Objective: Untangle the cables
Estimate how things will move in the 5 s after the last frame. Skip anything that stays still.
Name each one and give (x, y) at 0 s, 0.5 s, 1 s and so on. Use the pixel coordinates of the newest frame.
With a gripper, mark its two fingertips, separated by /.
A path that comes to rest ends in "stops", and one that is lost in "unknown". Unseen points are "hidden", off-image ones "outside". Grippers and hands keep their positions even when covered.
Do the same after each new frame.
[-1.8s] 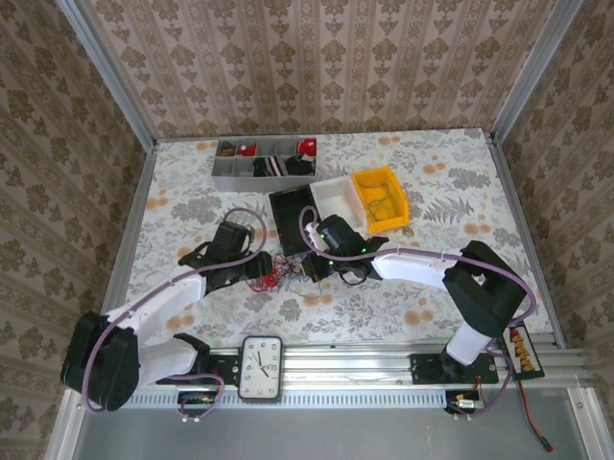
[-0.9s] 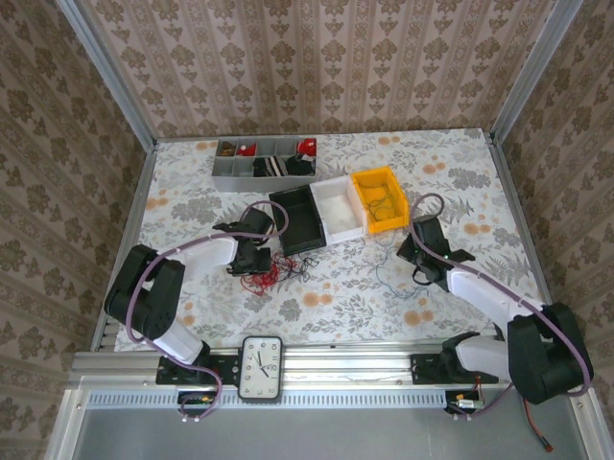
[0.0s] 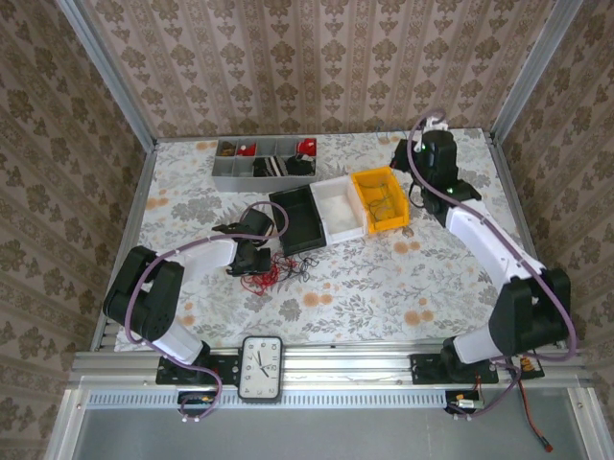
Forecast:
blue cable: (386, 173) (381, 176) (376, 187) (378, 195) stops
black cable: (300, 267) (300, 267) (300, 267) (300, 267) (300, 267) (300, 267) (300, 267) (300, 267) (332, 259) (365, 250) (394, 241)
robot's right gripper: (403, 144)/(403, 144) (399, 114)/(399, 114) (385, 182)/(385, 182) (386, 210)/(386, 210) (382, 198)/(389, 200) (373, 202)/(389, 205) (302, 274)/(313, 269) (303, 270)/(306, 268) (344, 258)/(344, 258) (391, 257)/(391, 257) (415, 245)/(415, 245)

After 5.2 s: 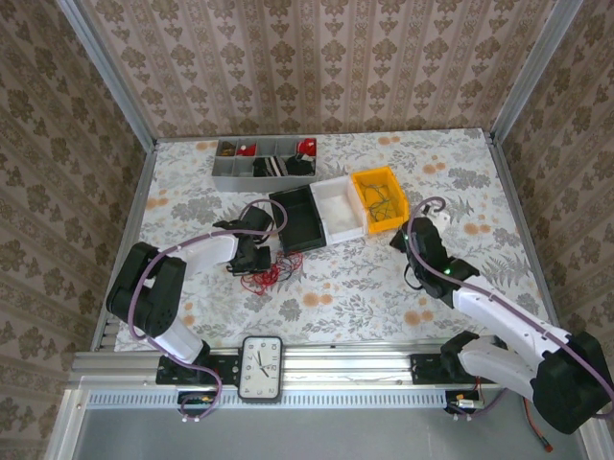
black cable: (401, 235) (368, 204) (350, 208) (337, 192) (339, 209) stops
black cable: (285, 269) (285, 269) (285, 269) (285, 269) (285, 269) (288, 270) (290, 271) (334, 264) (333, 259) (334, 226) (335, 217)
red cable: (290, 262) (290, 262) (290, 262) (290, 262) (290, 262) (291, 262) (291, 262) (342, 266) (352, 274) stops
red cable: (260, 280) (260, 280) (260, 280) (260, 280) (260, 280) (260, 280) (260, 280) (260, 280) (265, 278) (293, 273) (299, 274)
red cable: (262, 280) (262, 280) (262, 280) (262, 280) (262, 280) (262, 280) (262, 280) (262, 280) (267, 279) (295, 275) (300, 275)
robot's left gripper: (256, 269)/(257, 269) (256, 269)/(257, 269) (256, 269)/(257, 269) (256, 269)/(257, 269) (256, 269)/(257, 269) (256, 269)/(257, 269) (256, 269)/(257, 269) (256, 269)/(257, 269) (258, 269)/(259, 269) (297, 259)/(297, 259) (296, 260)/(296, 260)
robot's right gripper: (408, 227)/(408, 227) (373, 202)/(373, 202) (359, 205)/(359, 205) (343, 193)/(347, 194) (293, 260)/(302, 256) (283, 272)/(292, 266) (290, 269)/(290, 269) (339, 264)/(339, 264) (343, 257)/(343, 257) (332, 239)/(332, 239) (328, 206)/(341, 207)

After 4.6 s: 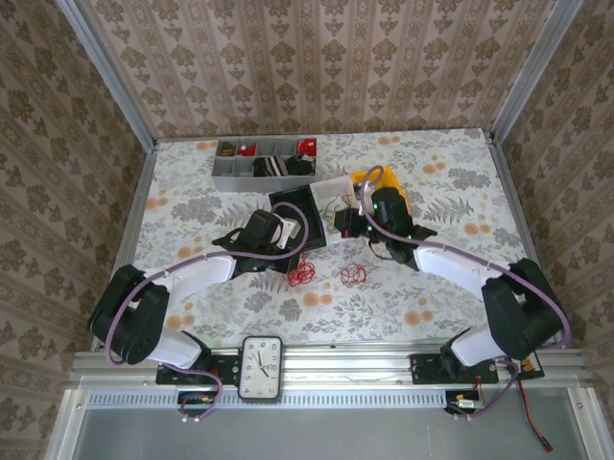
robot's left gripper: (297, 259)/(297, 259) (296, 260)/(296, 260) (290, 262)/(308, 269) (287, 246)/(308, 256) (255, 248)/(279, 250) (247, 251)/(270, 250) (251, 256)/(273, 255) stops
robot's right gripper: (334, 217)/(334, 217) (327, 221)/(341, 221) (343, 268)/(359, 265) (350, 274)/(364, 271) (353, 269)/(353, 269) (295, 204)/(295, 204) (332, 256)/(346, 254) (341, 271)/(354, 268) (335, 270)/(347, 267) (330, 270)/(344, 266) (333, 269)/(341, 267)

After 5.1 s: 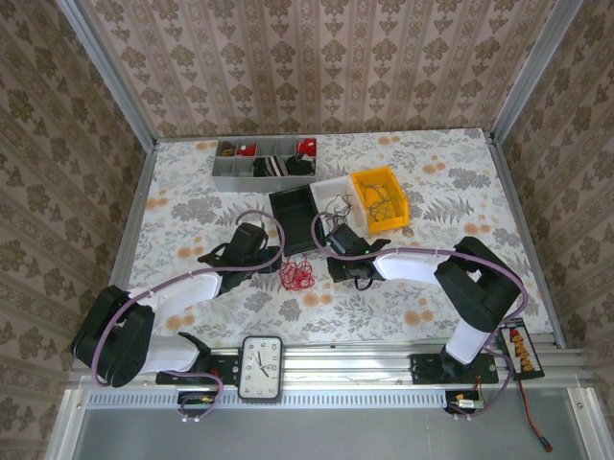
red cable: (296, 274) (296, 274) (297, 274) (298, 275) (298, 276) (297, 275) (294, 272) (290, 265) (273, 257) (233, 236) (254, 207)
red cable: (298, 276) (298, 276) (299, 276) (300, 277) (300, 278) (299, 277) (300, 275) (313, 270) (338, 264) (354, 258) (354, 258)
robot's left gripper: (252, 254)/(274, 254) (255, 254)/(277, 254) (260, 255)/(282, 257) (279, 264)/(297, 271) (289, 271)/(290, 271) (289, 270)/(290, 270) (285, 264)/(286, 264) (244, 258)/(245, 258) (220, 256)/(221, 256) (194, 228)/(194, 228) (225, 189)/(225, 189)
robot's right gripper: (334, 268)/(339, 267) (316, 241)/(316, 241) (290, 212)/(304, 209) (311, 268)/(322, 264) (310, 276)/(321, 271) (305, 273)/(316, 268) (302, 274)/(312, 270) (327, 265)/(329, 264) (348, 264)/(350, 264) (369, 261)/(371, 262) (368, 260)/(371, 261)

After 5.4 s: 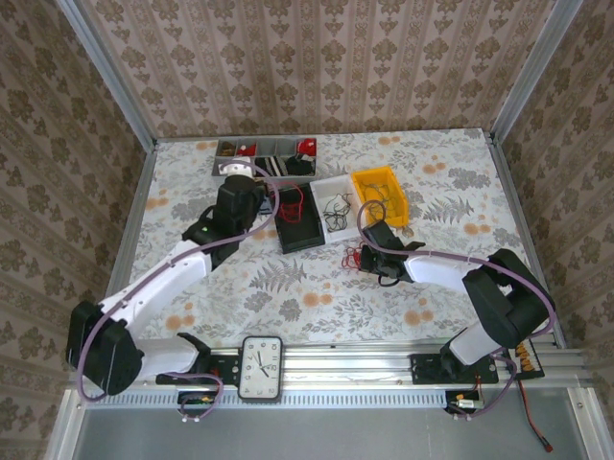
red cable: (288, 203) (296, 217) (301, 225) (300, 222) (296, 214) stops
robot's left gripper: (258, 183)/(258, 183) (276, 201)/(276, 201) (285, 210)/(295, 210) (286, 189)/(310, 193) (333, 244)/(349, 257) (344, 244)/(355, 254) (348, 246)/(357, 253) (342, 241)/(354, 250) (343, 244)/(352, 250) (350, 246)/(356, 250) (347, 251)/(353, 256)

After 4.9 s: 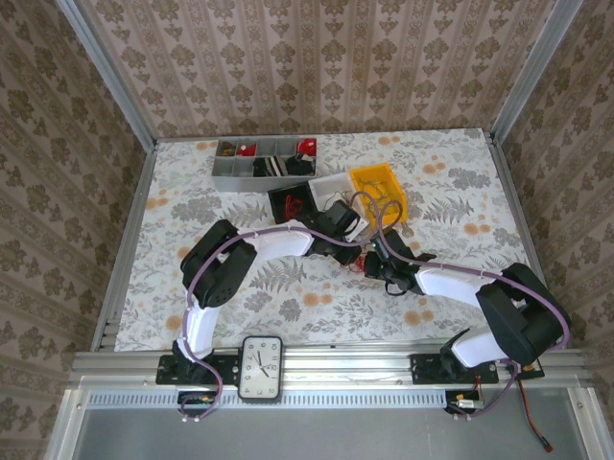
red cable: (357, 263) (357, 266) (357, 268) (360, 266) (361, 265) (362, 264) (353, 254) (350, 236) (349, 259) (347, 268) (346, 271)
robot's left gripper: (348, 249)/(355, 254) (345, 259)/(351, 264) (339, 261)/(349, 272) (333, 268)/(342, 278) (340, 247)/(350, 259) (351, 253)/(357, 259) (346, 257)/(347, 257) (334, 230)/(335, 230) (332, 256)/(332, 256) (332, 265)/(332, 265) (332, 266)/(332, 266)
robot's right gripper: (368, 263)/(373, 264) (369, 265)/(374, 265) (371, 265)/(375, 266) (372, 264)/(377, 265) (373, 264)/(377, 265) (373, 264)/(377, 265) (377, 265)/(382, 266) (382, 266)/(394, 270) (363, 253)/(375, 256) (366, 255)/(378, 258) (360, 255)/(367, 257)

